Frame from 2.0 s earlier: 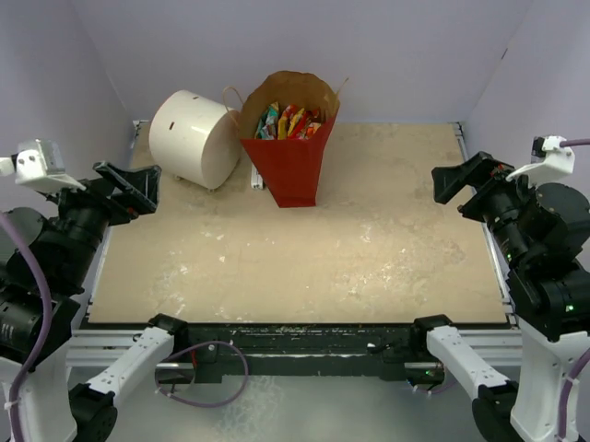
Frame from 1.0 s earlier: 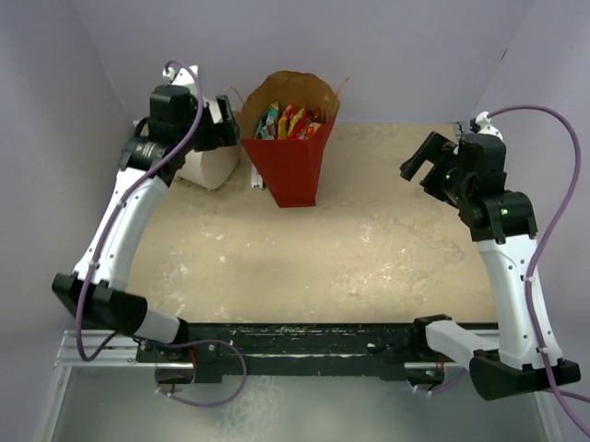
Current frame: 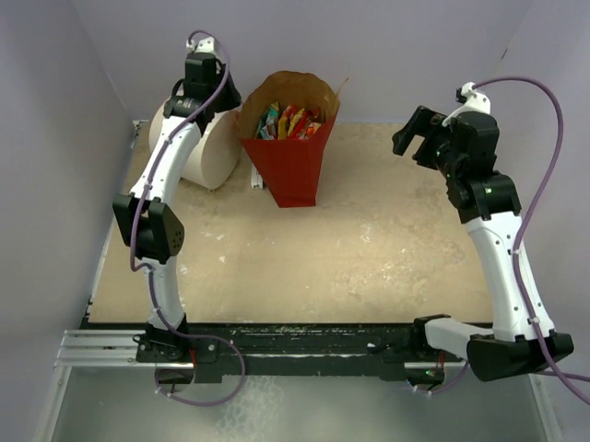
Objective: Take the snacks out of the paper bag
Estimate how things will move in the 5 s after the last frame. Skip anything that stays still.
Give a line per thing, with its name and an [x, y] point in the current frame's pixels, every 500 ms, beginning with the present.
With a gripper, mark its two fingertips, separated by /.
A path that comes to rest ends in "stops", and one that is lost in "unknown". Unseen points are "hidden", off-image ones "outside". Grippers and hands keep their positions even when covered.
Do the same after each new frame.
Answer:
red paper bag: [289, 138] [289, 138] [293, 138] [294, 145] [283, 166] [275, 180] [272, 188] [273, 191] [283, 199] [287, 201] [288, 202]
teal candy packet: [268, 127] [269, 127] [271, 130] [265, 147] [256, 173] [248, 190] [244, 198] [244, 198] [257, 195] [265, 196] [265, 196]
orange snack packet: [285, 124] [285, 124] [284, 126] [271, 138] [256, 160] [247, 174] [244, 181] [249, 182] [272, 185] [282, 187] [282, 187]
small white stapler: [257, 175] [257, 175] [257, 176] [255, 179] [244, 200] [235, 213] [231, 218] stops
robot's left gripper: [234, 98]/[240, 96] [246, 100]/[246, 100] [258, 114]/[258, 114] [265, 140]/[265, 140] [256, 167]/[256, 167] [248, 181]/[248, 181] [247, 183]/[247, 183] [244, 184]/[244, 184] [233, 181]/[237, 179] [211, 187]/[235, 175] [232, 186]/[235, 184]
robot's right gripper: [396, 135]/[430, 146] [394, 130]/[429, 141] [386, 130]/[420, 140] [375, 128]/[406, 138] [346, 126]/[372, 134] [305, 110]/[324, 115] [301, 118]/[306, 120] [322, 131]/[322, 131] [341, 155]/[341, 155] [346, 161]/[346, 161] [346, 162]/[346, 162]

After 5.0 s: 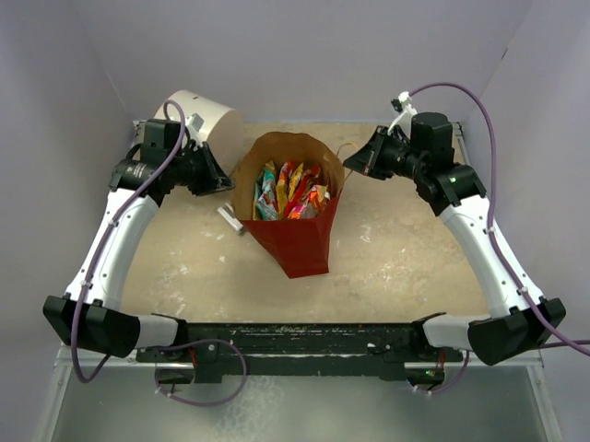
red paper bag: [288, 202] [266, 204] [266, 212] [276, 217] [280, 223] [280, 223] [278, 222] [279, 222] [277, 225] stops
teal candy packet: [265, 196] [244, 194] [242, 194] [252, 195] [260, 194] [259, 195] [256, 197] [254, 191] [259, 190] [272, 178] [298, 165]
gold chips bag: [257, 198] [235, 195] [232, 194] [242, 195] [251, 194] [251, 194] [247, 196] [246, 194] stops
orange snack packet: [282, 187] [261, 191] [260, 192] [269, 192] [275, 195] [274, 197] [270, 200] [267, 199] [269, 200] [267, 199] [262, 197]
robot's left gripper: [234, 185]/[234, 185] [218, 165]/[218, 165] [225, 159]/[225, 159] [245, 166]/[245, 166] [250, 164]/[250, 164] [251, 165]/[251, 165] [249, 164]/[249, 164] [244, 163]/[244, 163] [241, 158]/[241, 158] [244, 158]/[244, 158] [240, 164]/[240, 164]
robot's right gripper: [346, 162]/[346, 162] [319, 169]/[319, 169] [315, 206]/[315, 206] [332, 231]/[338, 232] [329, 180]/[352, 181] [268, 186]/[283, 193] [259, 192]/[272, 200] [255, 193]/[261, 197] [263, 197]/[263, 197] [273, 168]/[273, 168] [298, 157]/[298, 157]

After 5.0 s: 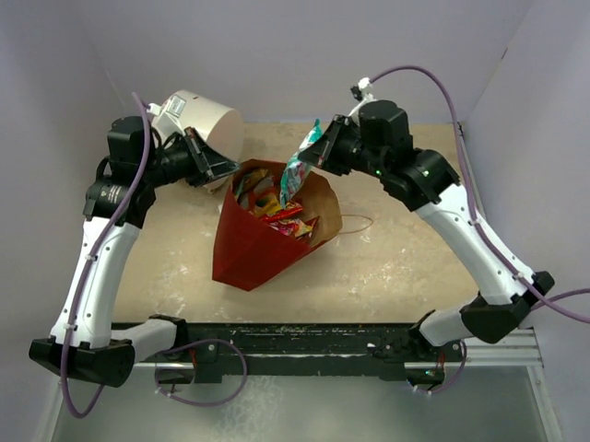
teal candy packet: [300, 164] [347, 182] [395, 200] [421, 206] [414, 198] stops
gold chips bag: [249, 191] hidden hidden hidden hidden hidden hidden [253, 205] stops
orange snack packet: [262, 197] [266, 198] [270, 200] [274, 201] [274, 203] [274, 203] [272, 203] [262, 205] [267, 205] stops
robot's left gripper: [240, 165]/[240, 165] [240, 172]/[240, 172] [260, 169]/[260, 169] [278, 177]/[278, 177] [264, 197]/[264, 197] [261, 194]/[261, 194] [261, 192]/[261, 192] [262, 176]/[262, 176] [265, 177]/[265, 177] [248, 185]/[248, 185] [250, 178]/[250, 178]
robot's right gripper: [300, 155]/[300, 155] [382, 136]/[382, 136] [422, 190]/[422, 190] [426, 194]/[426, 194] [384, 168]/[400, 180] [338, 189]/[357, 200] [339, 217]/[344, 219] [331, 224]/[331, 224] [320, 235]/[321, 235] [324, 226]/[335, 224] [304, 188]/[319, 189]

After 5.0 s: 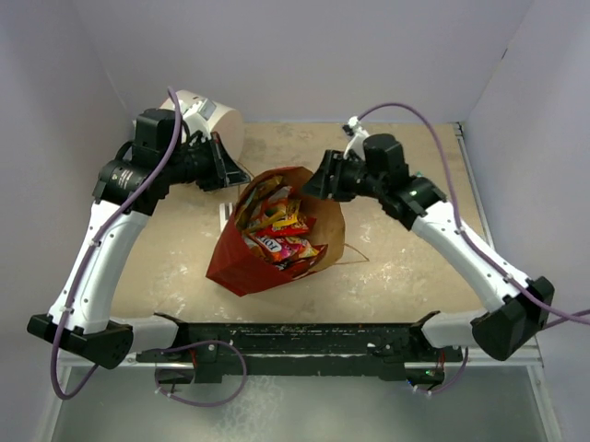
gold chips bag: [253, 208] [251, 208] [252, 208] [252, 208] [250, 208] [254, 207] [255, 206] [276, 183] [316, 145] [401, 164] [418, 252]
orange snack packet: [267, 207] [265, 210] hidden hidden hidden [266, 218] [266, 216] [261, 211] [251, 207] stops
robot's left gripper: [250, 178]/[250, 178] [252, 179]/[252, 179] [254, 179]/[254, 179] [254, 185]/[254, 185] [250, 188]/[250, 188] [241, 185]/[241, 185] [233, 185]/[233, 185] [224, 187]/[224, 187] [221, 186]/[221, 186] stops
robot's right gripper: [300, 190]/[315, 191] [250, 206]/[261, 213] [241, 211]/[249, 217] [241, 202]/[250, 210] [242, 202]/[242, 202] [244, 199]/[244, 199] [249, 194]/[249, 194] [258, 166]/[258, 166] [311, 124]/[311, 124] [418, 125]/[418, 125] [430, 232]/[430, 232]

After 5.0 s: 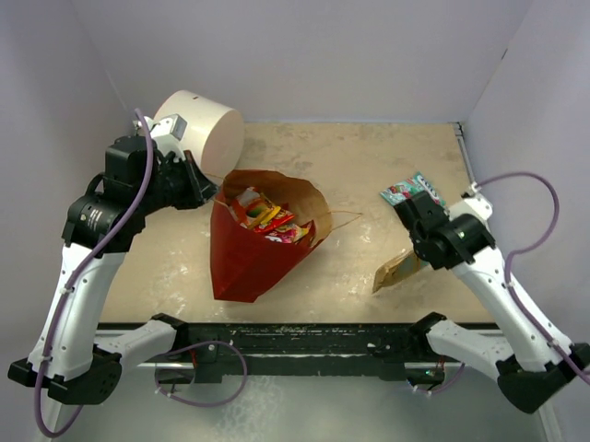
red paper bag: [265, 234] [263, 236] [261, 238] [261, 238] [261, 238] [261, 238] [261, 238] [261, 238] [264, 236] [271, 226] [273, 219]
teal candy packet: [412, 197] [412, 197] [412, 197] [412, 197] [412, 197] [411, 195] [412, 188] [414, 181] stops
gold chips bag: [419, 258] [427, 280] [433, 269] [433, 264] stops
orange snack packet: [250, 207] [247, 208] [243, 210] [243, 210] [243, 210] [243, 210] [243, 210] [244, 210] [248, 209] [264, 203] [275, 199]
robot's left gripper: [219, 188]/[219, 188] [216, 187]/[216, 187] [215, 188]/[215, 188] [217, 188]/[217, 188] [218, 188]/[218, 188] [219, 188]/[219, 188] [218, 189]/[218, 189] [221, 188]/[221, 188] [223, 188]/[223, 188] [241, 161]/[241, 161] [249, 149]/[249, 149]
robot's right gripper: [430, 236]/[430, 236] [429, 253]/[429, 253] [434, 238]/[434, 238] [427, 221]/[440, 236] [418, 197]/[436, 213] [402, 192]/[424, 212] [388, 183]/[407, 202] [360, 184]/[379, 196] [330, 218]/[337, 221] [344, 223]/[344, 223] [320, 254]/[320, 254]

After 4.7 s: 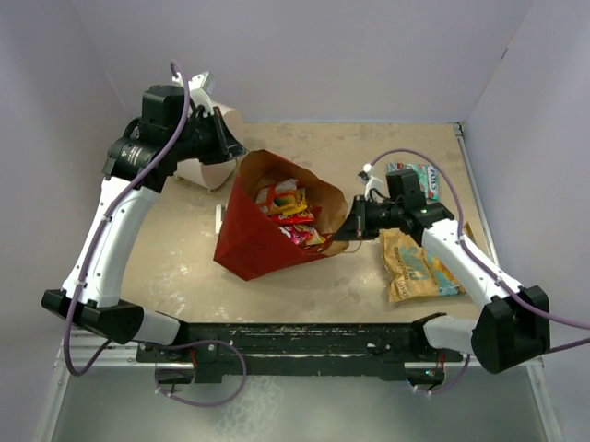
red paper bag: [276, 218] [271, 221] [271, 221] [268, 220] [267, 219] stops
orange snack packet: [277, 197] [274, 200] [274, 202] [270, 203] [267, 203] [266, 203] [262, 203] [262, 203] [261, 201] [289, 193] [343, 172]
robot's left gripper: [245, 149]/[245, 149] [255, 161]/[255, 161] [249, 168]/[249, 168] [240, 165]/[240, 165] [237, 166]/[237, 166] [236, 168]/[236, 168] stops
robot's right gripper: [333, 238]/[333, 238] [321, 256]/[323, 256] [333, 216]/[351, 211] [282, 234]/[291, 217] [268, 225]/[272, 209] [273, 218]/[278, 202] [267, 212]/[271, 199] [269, 197]/[269, 197] [272, 195]/[272, 195] [308, 192]/[308, 192] [350, 162]/[350, 162]

